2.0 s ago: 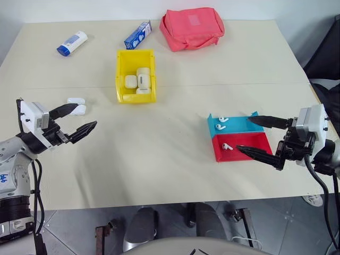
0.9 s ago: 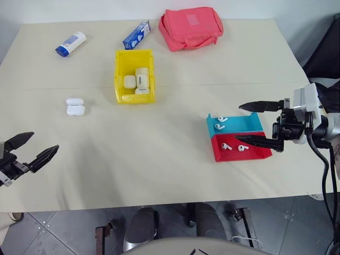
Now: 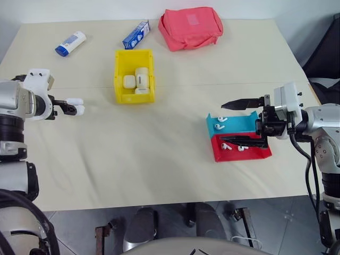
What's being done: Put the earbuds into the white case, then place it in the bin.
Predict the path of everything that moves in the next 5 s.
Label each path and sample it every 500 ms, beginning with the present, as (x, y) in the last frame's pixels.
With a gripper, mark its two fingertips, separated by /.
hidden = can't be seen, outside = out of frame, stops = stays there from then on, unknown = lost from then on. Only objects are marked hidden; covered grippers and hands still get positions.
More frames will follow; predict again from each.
white earbud charging case: (75, 107) (75, 107) (76, 107) (91, 95) (122, 70) (151, 91) (172, 120) (185, 141) (191, 144) (191, 144) (191, 147)
left gripper: (73, 108)/(77, 112) (82, 107)/(86, 110) (85, 107)/(90, 111) (98, 93)/(104, 101) (123, 62)/(133, 82) (153, 83)/(160, 106) (176, 111)/(177, 136) (192, 131)/(189, 159) (198, 134)/(194, 161) (198, 135)/(194, 162) (198, 137)/(194, 165)
right gripper: (221, 107)/(219, 138) (220, 109)/(218, 140) (219, 111)/(217, 142) (225, 112)/(222, 143) (237, 110)/(231, 141) (248, 125)/(241, 152) (256, 145)/(249, 167) (257, 155)/(251, 172) (251, 143)/(246, 158) (248, 142)/(244, 156) (245, 142)/(242, 155)

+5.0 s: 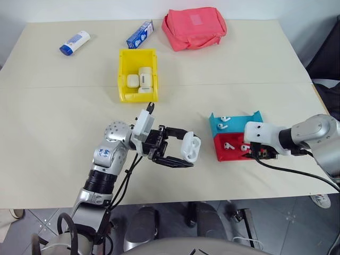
white earbud charging case: (191, 147) (190, 147) (189, 146) (190, 140) (197, 127) (200, 126) (200, 125) (199, 123) (201, 126) (202, 128) (202, 124)
white earbud: (245, 148) (245, 148) (245, 148) (240, 134) (214, 108) (202, 110) (203, 111) (202, 112) (205, 119) stops
left gripper: (198, 137)/(194, 165) (197, 137)/(194, 164) (196, 136)/(193, 164) (195, 129)/(194, 157) (201, 119)/(200, 143) (205, 119)/(204, 143) (204, 118)/(205, 142) (203, 116)/(205, 140) (206, 119)/(207, 143) (206, 120)/(207, 144) (206, 116)/(207, 141)
right gripper: (245, 142)/(242, 155) (244, 144)/(242, 153) (243, 146)/(242, 151) (235, 130)/(235, 137) (211, 103)/(208, 113) (200, 104)/(197, 113) (201, 105)/(198, 114) (200, 106)/(197, 115) (204, 114)/(201, 123) (204, 116)/(201, 127) (211, 110)/(205, 130)

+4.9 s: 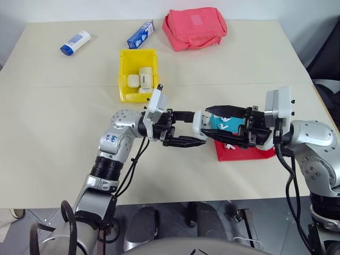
white earbud charging case: (201, 125) (204, 118) (198, 115) (189, 112) (182, 117) (181, 119) (179, 119) (178, 121) (177, 121) (177, 119) (181, 117)
white earbud: (205, 121) (208, 114) (201, 111) (192, 108) (185, 112) (183, 114) (181, 115) (180, 116) (180, 116) (180, 115) (184, 112)
white earbud: (226, 119) (227, 120) (227, 120) (228, 120) (224, 118) (224, 118) (221, 117) (220, 116) (220, 116) (219, 110) (211, 102)
left gripper: (206, 118)/(207, 142) (207, 110)/(209, 135) (201, 108)/(204, 132) (192, 106)/(196, 127) (185, 110)/(190, 132) (184, 113)/(189, 134) (182, 113)/(188, 135) (180, 114)/(186, 136) (180, 114)/(186, 136) (180, 113)/(186, 134) (184, 110)/(189, 131)
right gripper: (205, 109)/(200, 130) (234, 113)/(226, 131) (257, 123)/(246, 140) (269, 125)/(258, 141) (240, 109)/(235, 120) (226, 108)/(223, 118) (222, 110)/(220, 119) (220, 111)/(218, 120) (218, 112)/(217, 119) (217, 108)/(216, 113) (210, 100)/(208, 106)

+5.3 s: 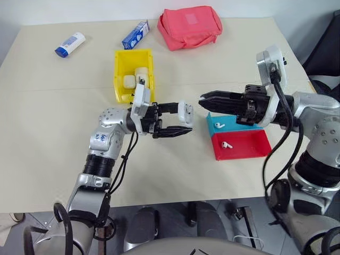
white earbud charging case: (185, 114) (190, 114) (190, 115) (190, 115) (189, 116) (188, 117) (188, 119) (188, 120) (187, 122) stops
white earbud: (189, 109) (193, 110) (194, 110) (193, 110) (193, 111) (192, 113) (192, 114) (192, 115) (191, 117) stops
white earbud: (202, 99) (194, 110) (194, 116) (191, 116) (189, 118) (188, 120) (188, 122) (188, 123) (187, 125) (187, 128) (188, 144)
left gripper: (189, 107)/(193, 129) (193, 108)/(196, 130) (193, 108)/(196, 131) (193, 108)/(196, 131) (193, 109)/(195, 132) (192, 111)/(195, 133) (192, 111)/(194, 134) (192, 112)/(194, 135) (191, 115)/(193, 137) stops
right gripper: (200, 96)/(198, 103) (194, 107)/(190, 112) (194, 114)/(192, 117) (191, 113)/(188, 115) (189, 115)/(187, 117) (188, 117)/(186, 120) (189, 119)/(186, 123) (189, 120)/(186, 125) (188, 122)/(185, 127) (187, 125)/(184, 130) (190, 124)/(187, 128)

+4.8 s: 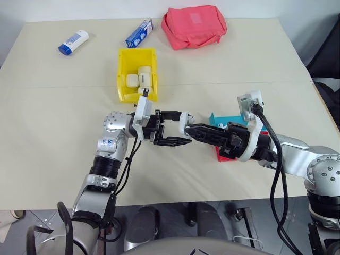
white earbud charging case: (186, 125) (185, 122) (185, 121) (182, 112) (180, 110) (178, 108) (178, 105) (174, 111) (173, 115) (172, 119) (170, 123)
white earbud: (190, 120) (190, 117) (190, 115) (186, 107) (184, 105) (182, 103) (181, 100) (177, 106) (176, 110) (175, 114) (173, 117)
white earbud: (187, 128) (189, 168) hidden hidden hidden hidden hidden hidden hidden hidden hidden
left gripper: (190, 117)/(192, 141) (190, 114)/(191, 139) (190, 112)/(192, 137) (185, 104)/(189, 127) (184, 103)/(187, 126) (182, 101)/(186, 123) (181, 98)/(185, 120) (177, 104)/(182, 125) (176, 108)/(181, 129) (175, 111)/(180, 134) (173, 115)/(178, 137)
right gripper: (187, 125)/(184, 130) (194, 122)/(191, 126) (198, 121)/(193, 125) (220, 128)/(214, 133) (237, 130)/(230, 137) (256, 132)/(246, 142) (263, 127)/(248, 144) (268, 124)/(251, 149) (256, 119)/(243, 139) (241, 114)/(233, 130) (229, 115)/(226, 124)

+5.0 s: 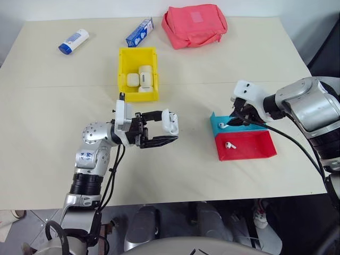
white earbud: (223, 126) (223, 125) (222, 125) (222, 125) (219, 123) (218, 122) (228, 121) (231, 123) stops
right gripper: (229, 115)/(226, 124) (224, 117)/(220, 126) (223, 119)/(219, 128) (222, 121)/(219, 129) (220, 121)/(218, 127) (219, 122)/(217, 126) (230, 121)/(228, 125) (233, 123)/(232, 127) (234, 123)/(233, 130) (234, 121)/(234, 128) (236, 119)/(235, 125)

